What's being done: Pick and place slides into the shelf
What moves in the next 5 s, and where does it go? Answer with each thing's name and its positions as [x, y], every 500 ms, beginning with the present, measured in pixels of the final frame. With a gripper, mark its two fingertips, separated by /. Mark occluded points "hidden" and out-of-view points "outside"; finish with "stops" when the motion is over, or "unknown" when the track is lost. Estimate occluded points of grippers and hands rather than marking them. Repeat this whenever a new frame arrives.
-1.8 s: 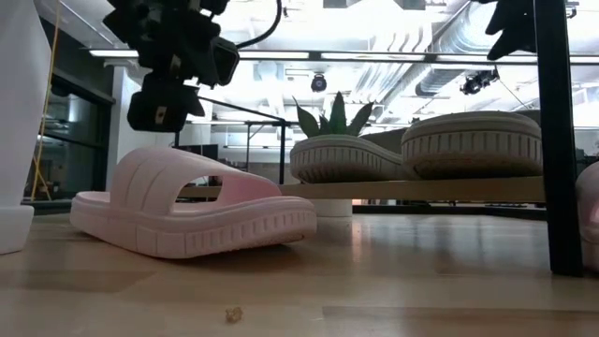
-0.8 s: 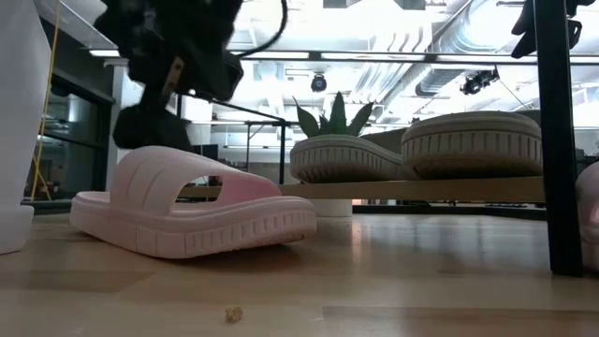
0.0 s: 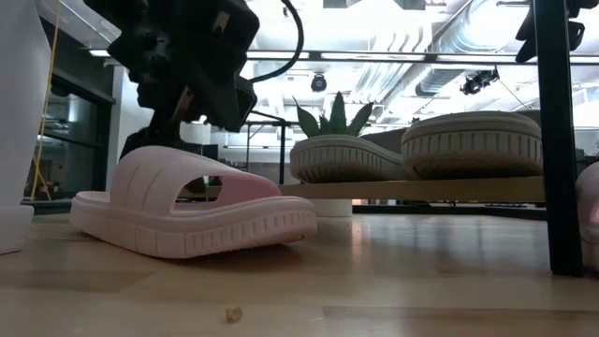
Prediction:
pink slide sandal: [190, 207] [190, 207] [189, 207] [203, 185] [225, 123] [247, 45] [248, 26] [249, 7] [240, 20] [228, 40] [226, 50]
robot's left gripper: [200, 190]/[232, 133] [203, 193]/[220, 163] [210, 184]/[216, 173] [199, 166]/[200, 163] [224, 101]/[224, 99] [240, 20]/[240, 18] outside outside outside [220, 0]/outside [214, 17]/[213, 15]
robot's right gripper: [520, 43]/[519, 62] [520, 44]/[520, 63] [518, 45]/[518, 63] [518, 45]/[518, 64] [521, 48]/[521, 66] [512, 44]/[513, 62] [442, 1]/[445, 27] [371, 12]/[376, 39] [326, 14]/[330, 42] [303, 2]/[305, 32] outside/[297, 21]

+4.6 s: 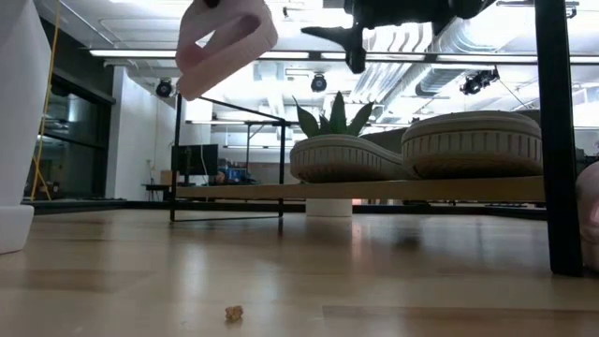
pink slide sandal: [226, 44] [226, 51] [224, 57] [223, 62] [222, 61] [221, 60] [213, 64] [214, 64] [213, 64] [214, 67] [216, 68]
robot's left gripper: [216, 8]/[215, 7] [217, 20]/[216, 20] [211, 33]/[210, 32] [211, 33]/[209, 32] [209, 32]/[207, 30] [210, 32]/[208, 31] [200, 34]/[200, 33] [200, 34]/[199, 33] [201, 34]/[198, 33] [201, 38]/[199, 36] [205, 40]/[203, 38]
robot's right gripper: [300, 2]/[302, 31] outside/[297, 21] [285, 10]/[289, 39] [273, 5]/[279, 38] [271, 6]/[278, 44] [264, 8]/[272, 45] [264, 8]/[272, 45] [264, 7]/[272, 45] [264, 8]/[273, 46] [265, 14]/[275, 49] [267, 17]/[276, 52]

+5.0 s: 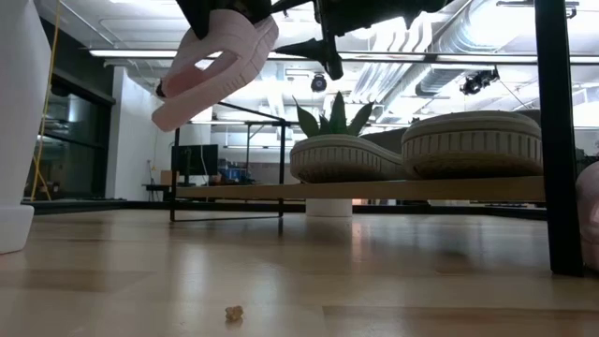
pink slide sandal: [216, 68] [220, 67] [223, 67] [225, 66] [227, 66] [228, 70] [229, 74] [232, 135] [219, 161] stops
robot's left gripper: [205, 40]/[203, 38] [209, 38]/[208, 38] [210, 39]/[209, 38] [219, 40]/[217, 39] [220, 40]/[218, 39] [221, 42]/[219, 40] [225, 42]/[221, 40] [236, 49]/[221, 43] [228, 22]/[216, 15] [224, 9]/[216, 0] outside
robot's right gripper: [267, 17]/[276, 52] [267, 16]/[276, 51] [268, 14]/[275, 50] [269, 15]/[275, 48] [271, 9]/[274, 38] [272, 15]/[274, 34] [273, 23]/[274, 30] [275, 32]/[276, 36] [278, 36]/[278, 37] [290, 45]/[292, 61] [272, 63]/[274, 85]

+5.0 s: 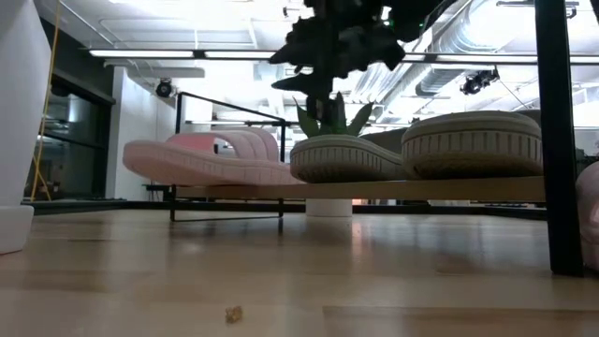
pink slide sandal: [217, 161] [217, 161] [217, 161] [217, 161] [217, 161] [241, 162] [262, 160] [273, 163] [285, 162] [293, 160] [294, 156]
robot's right gripper: [272, 63]/[274, 85] [261, 96]/[265, 115] [249, 116]/[254, 135] [239, 125]/[243, 139] [240, 128]/[240, 129] [261, 132]/[261, 132] [277, 129]/[277, 129] [291, 140]/[291, 140] [301, 132]/[301, 132] [307, 138]/[307, 138] [306, 130]/[306, 130]

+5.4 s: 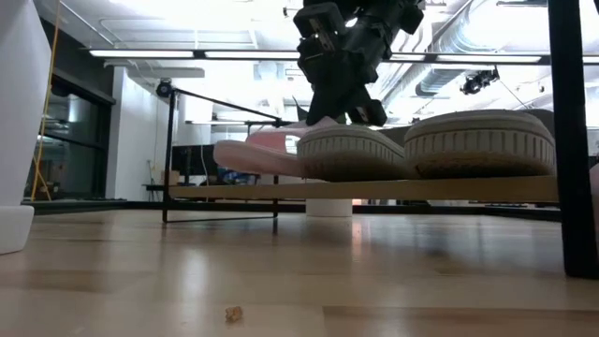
robot's right gripper: [316, 125]/[316, 125] [320, 136]/[320, 136] [319, 137]/[326, 146] [313, 133]/[326, 148] [338, 54]/[349, 69] [385, 0]/[393, 21] outside/[501, 14] outside outside outside outside

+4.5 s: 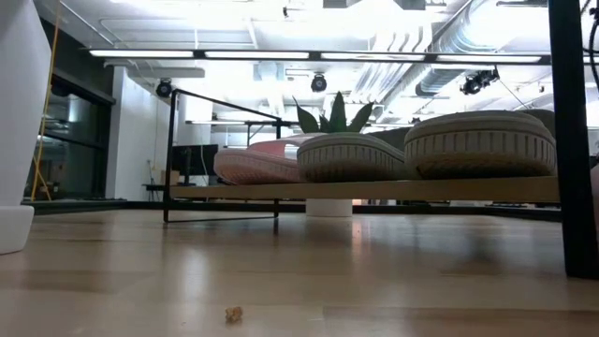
pink slide sandal: [597, 213] [597, 213] [597, 212] hidden hidden hidden hidden hidden [399, 2] [345, 21] [315, 52]
robot's right gripper: outside outside outside outside outside outside outside outside outside outside [320, 27]/[320, 27]

